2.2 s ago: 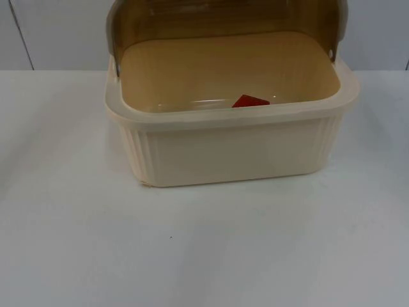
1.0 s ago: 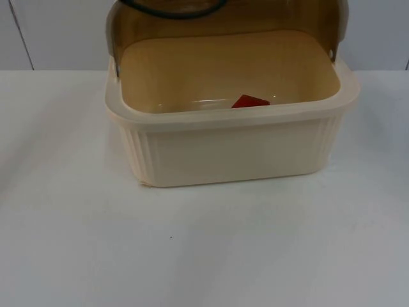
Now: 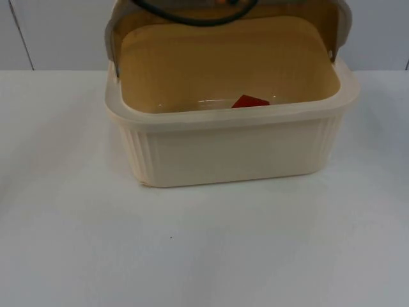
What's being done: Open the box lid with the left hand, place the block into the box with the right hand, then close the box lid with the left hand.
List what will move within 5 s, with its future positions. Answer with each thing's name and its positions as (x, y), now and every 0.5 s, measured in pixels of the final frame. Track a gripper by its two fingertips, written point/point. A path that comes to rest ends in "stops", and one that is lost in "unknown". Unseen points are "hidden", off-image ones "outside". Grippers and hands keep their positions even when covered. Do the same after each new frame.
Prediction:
translucent brown box lid: (228, 6) (229, 10) (231, 39) (231, 51) stops
left gripper: (232, 4)/(238, 0) (240, 35)/(249, 25) (250, 100)/(261, 91) (248, 128)/(260, 118) (239, 67)/(250, 57) outside outside outside outside outside outside

